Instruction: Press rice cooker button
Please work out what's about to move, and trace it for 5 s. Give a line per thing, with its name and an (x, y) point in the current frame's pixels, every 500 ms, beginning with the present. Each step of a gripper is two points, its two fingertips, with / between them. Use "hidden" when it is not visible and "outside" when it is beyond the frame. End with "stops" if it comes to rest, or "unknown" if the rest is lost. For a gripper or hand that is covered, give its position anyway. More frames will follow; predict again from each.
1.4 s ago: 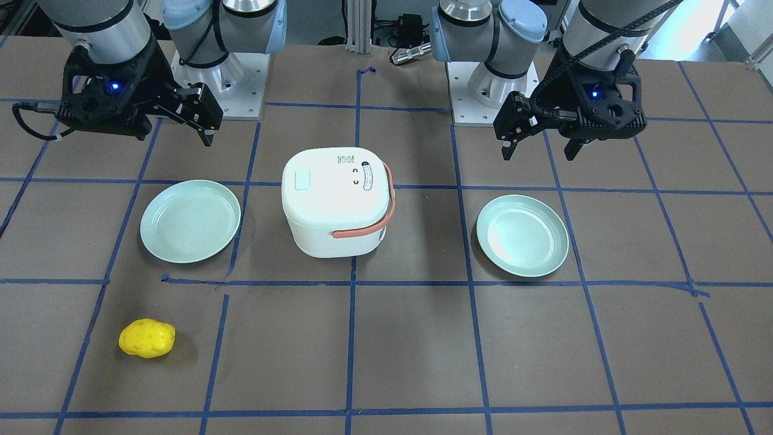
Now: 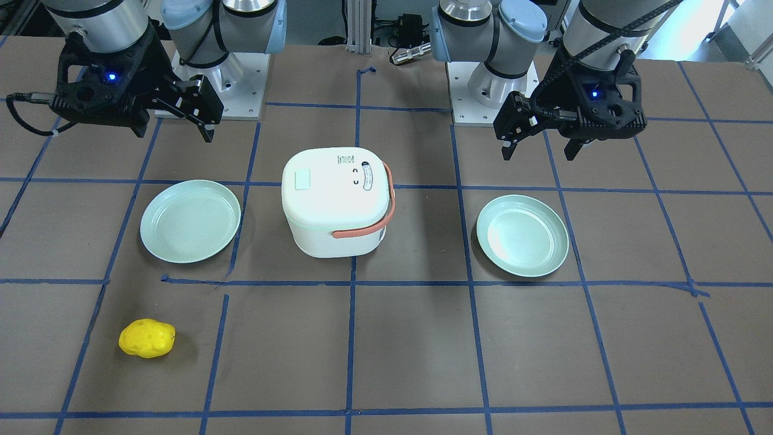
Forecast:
robot's right gripper: (208, 138)/(146, 133) (208, 136)/(147, 131) (220, 142)/(163, 135) (256, 146)/(235, 143) (285, 147)/(285, 147) (295, 162)/(295, 162) (297, 169)/(297, 169) stops

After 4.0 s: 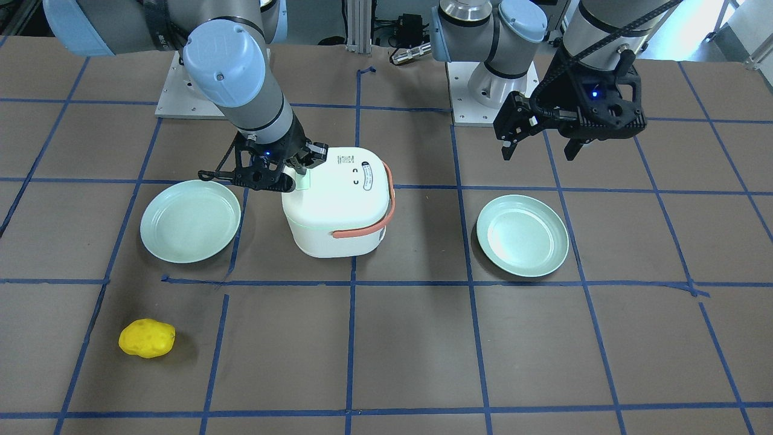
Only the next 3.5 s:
robot's right gripper: (302, 169)/(302, 169) (302, 168)/(302, 168) (302, 168)/(302, 168) (303, 170)/(299, 169) (301, 160)/(251, 149) (251, 159)/(191, 149) (208, 148)/(145, 142) (203, 143)/(139, 136)

